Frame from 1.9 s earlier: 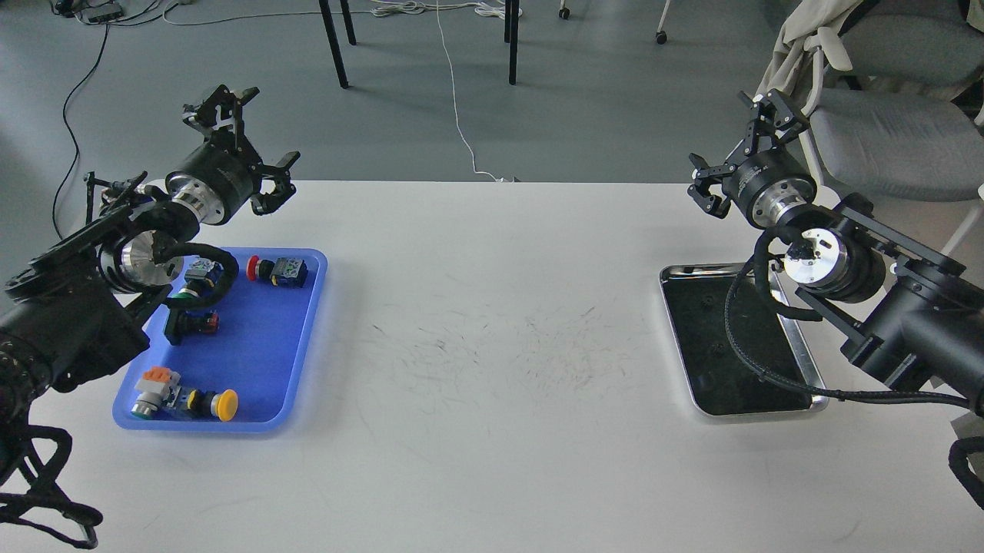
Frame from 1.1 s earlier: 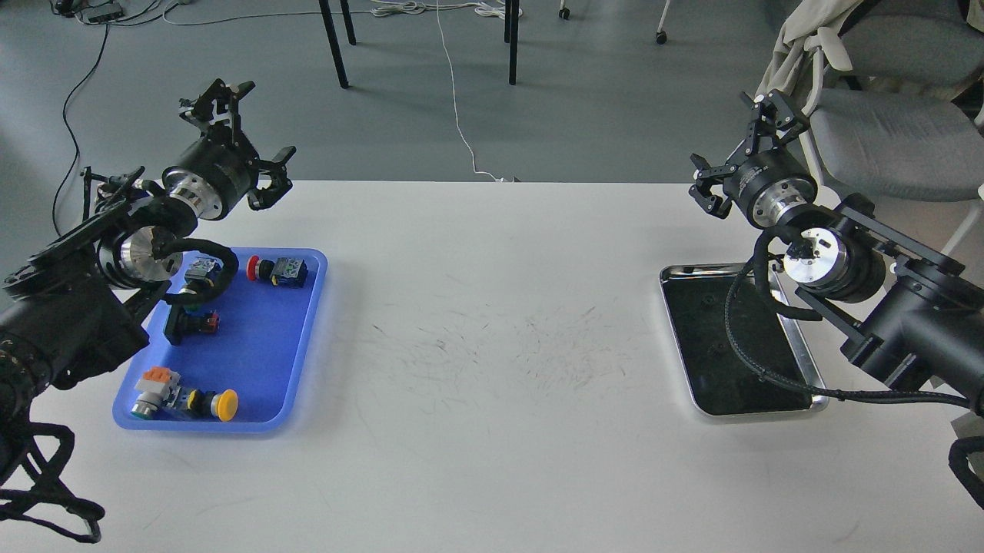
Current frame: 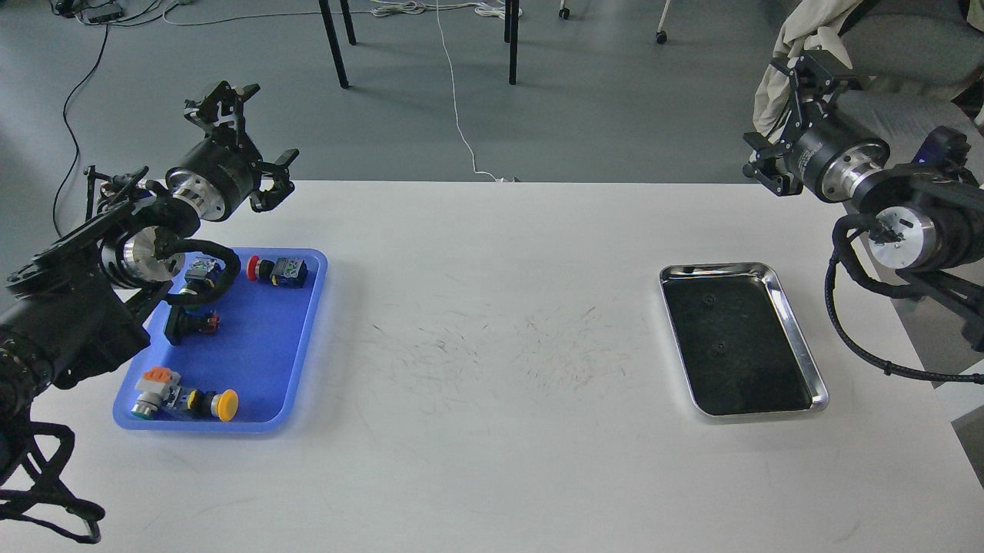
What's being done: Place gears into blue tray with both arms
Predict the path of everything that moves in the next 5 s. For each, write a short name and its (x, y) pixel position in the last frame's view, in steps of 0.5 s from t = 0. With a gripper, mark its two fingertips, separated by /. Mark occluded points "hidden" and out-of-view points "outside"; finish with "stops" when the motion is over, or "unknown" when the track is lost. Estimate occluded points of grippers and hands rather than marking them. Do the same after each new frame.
robot's left gripper: (251, 92)/(290, 150) (249, 92)/(288, 149) (242, 89)/(282, 147) (236, 90)/(277, 148) (222, 90)/(264, 148) (215, 88)/(257, 146) (214, 91)/(257, 148) (203, 89)/(246, 147) stops
robot's right gripper: (779, 61)/(749, 129) (758, 45)/(755, 112) (709, 119)/(753, 139) (715, 232)/(762, 207) (734, 295)/(769, 257) (708, 314)/(735, 281) (701, 309)/(725, 280) (701, 316)/(718, 295) (710, 308)/(721, 295) (708, 299)/(708, 299) (703, 292)/(703, 292)

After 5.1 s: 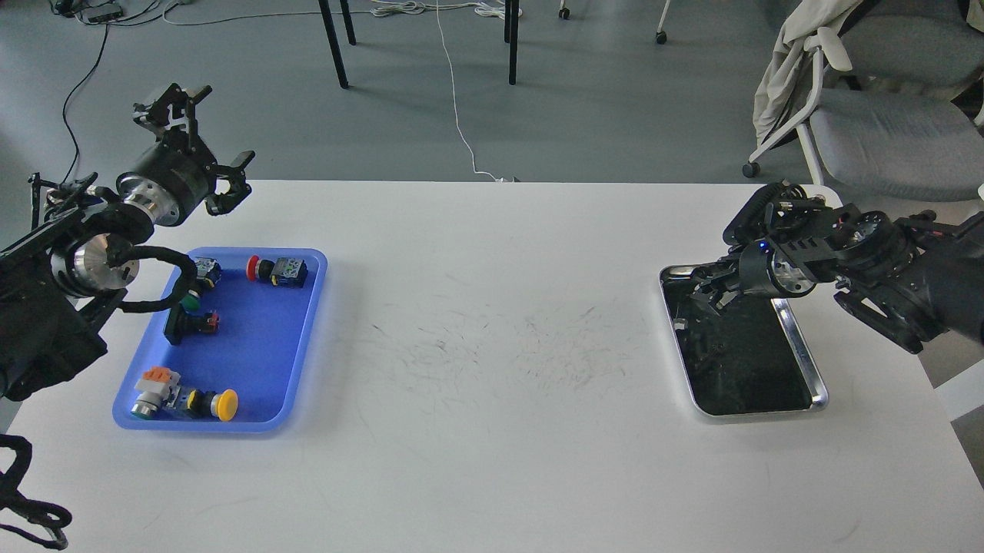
small black gear: (696, 281) (655, 231) (552, 213) (474, 247) (466, 305) (464, 328) (463, 339) (469, 333) stops
robot's left gripper: (202, 94)/(245, 152) (182, 86)/(226, 145) (129, 63)/(179, 127) (96, 46)/(149, 113) (70, 33)/(126, 103) (55, 28)/(113, 100) (41, 25)/(100, 98) (33, 27)/(92, 101) (46, 50)/(99, 123) (112, 95)/(140, 169) (211, 165)/(198, 227)
robot's right gripper: (702, 286)/(702, 286) (655, 233)/(655, 233) (542, 218)/(542, 218) (474, 252)/(474, 251) (470, 315)/(470, 314) (467, 338)/(467, 338) (464, 359)/(469, 338) (459, 356)/(472, 316) (453, 218)/(490, 193) (527, 82)/(565, 96) (705, 35)/(713, 86)

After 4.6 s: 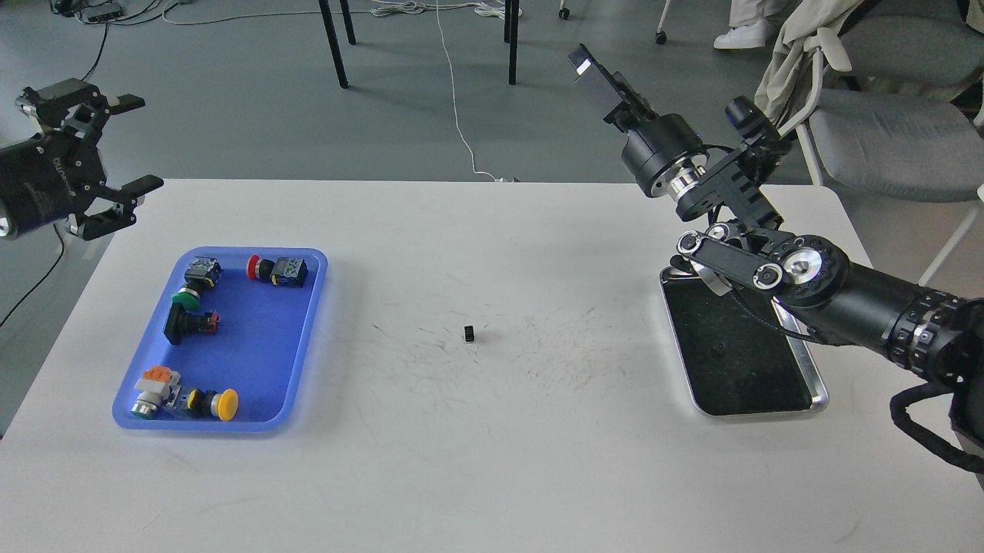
robot's left gripper: (131, 103)/(152, 177) (208, 190)/(187, 248) (253, 218)/(216, 252) (313, 259)/(274, 280) (358, 298)/(313, 268) (441, 306)/(404, 273) (492, 328)/(460, 299) (491, 330)/(463, 299) (502, 340)/(478, 312) (488, 339)/(469, 317) (484, 341)/(467, 322)
robot's right gripper: (573, 54)/(606, 78) (717, 45)/(722, 98) (736, 102)/(730, 158) (740, 147)/(733, 200) (739, 124)/(730, 179) (806, 70)/(784, 128) (812, 89)/(781, 149) stops

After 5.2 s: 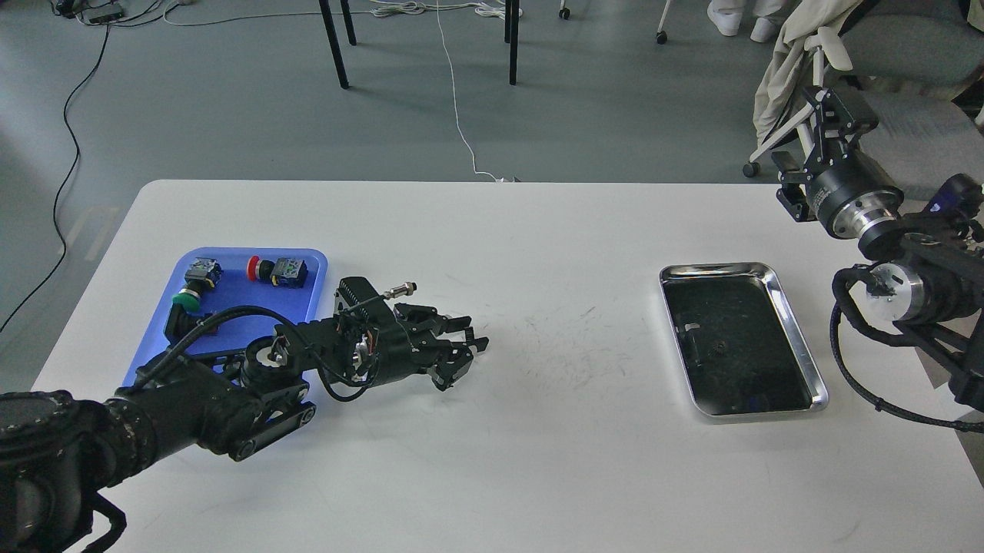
small black gear: (469, 333) (464, 329) (458, 324) (408, 297) (315, 281) (263, 291) (256, 302) stops
robot's left gripper: (485, 342)/(471, 327) (477, 342)/(470, 334) (477, 343)/(473, 338) (434, 296)/(430, 291) (331, 276)/(327, 271) (254, 308)/(251, 303) (260, 310)/(257, 304) (280, 304)/(277, 299) (268, 312)/(265, 307) (247, 318)/(244, 312) (262, 316)/(256, 306)

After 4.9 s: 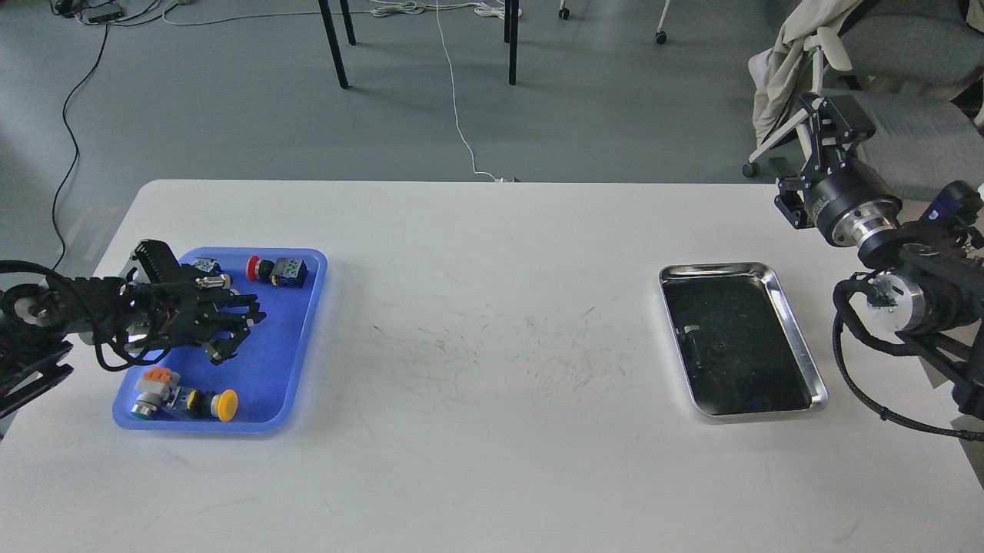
small black gear: (255, 307) (273, 304) (290, 300) stops
robot's left gripper: (260, 317)/(254, 307) (263, 321)/(252, 302) (263, 316)/(249, 294) (258, 303)/(236, 276) (204, 218)/(160, 197) (171, 146)/(123, 156) (115, 68)/(94, 111) (111, 32)/(123, 93) (139, 27)/(165, 89) (142, 57)/(180, 121) (168, 67)/(206, 130)
robot's right gripper: (802, 95)/(774, 154) (799, 95)/(771, 154) (798, 95)/(771, 154) (799, 98)/(772, 157) (805, 95)/(778, 154) (814, 90)/(787, 151) (811, 95)/(792, 157) (785, 161)/(792, 211) (777, 234)/(809, 265) (780, 268)/(824, 275) (770, 310)/(813, 288)

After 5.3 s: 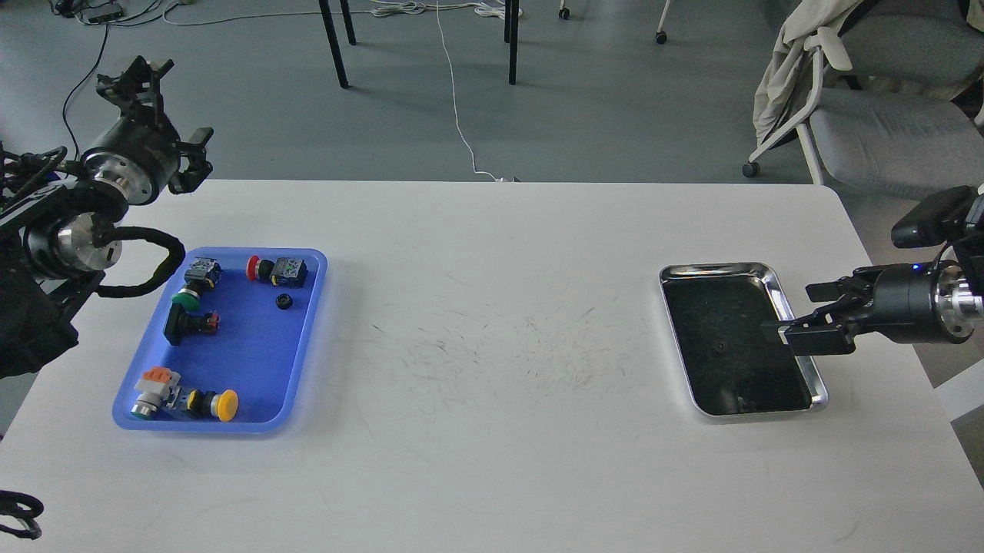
small black gear: (720, 347) (720, 347) (720, 347) (720, 347) (720, 347) (720, 347) (719, 347) (717, 345) (712, 333) (707, 311) (658, 270)
robot's left gripper: (159, 66)/(202, 127) (115, 80)/(174, 133) (94, 86)/(155, 139) (84, 92)/(145, 144) (70, 94)/(132, 147) (70, 97)/(132, 149) (67, 97)/(129, 149) (65, 97)/(127, 150) (61, 101)/(122, 154) (61, 102)/(122, 155) (24, 92)/(89, 147)
robot's right gripper: (765, 330)/(806, 295) (764, 348)/(798, 306) (736, 343)/(765, 303) (718, 362)/(741, 326) (701, 367)/(718, 339) (702, 367)/(716, 343) (705, 360)/(719, 338) (711, 366)/(721, 349) (715, 357)/(717, 354) (711, 327)/(712, 326) (642, 271)/(642, 270)

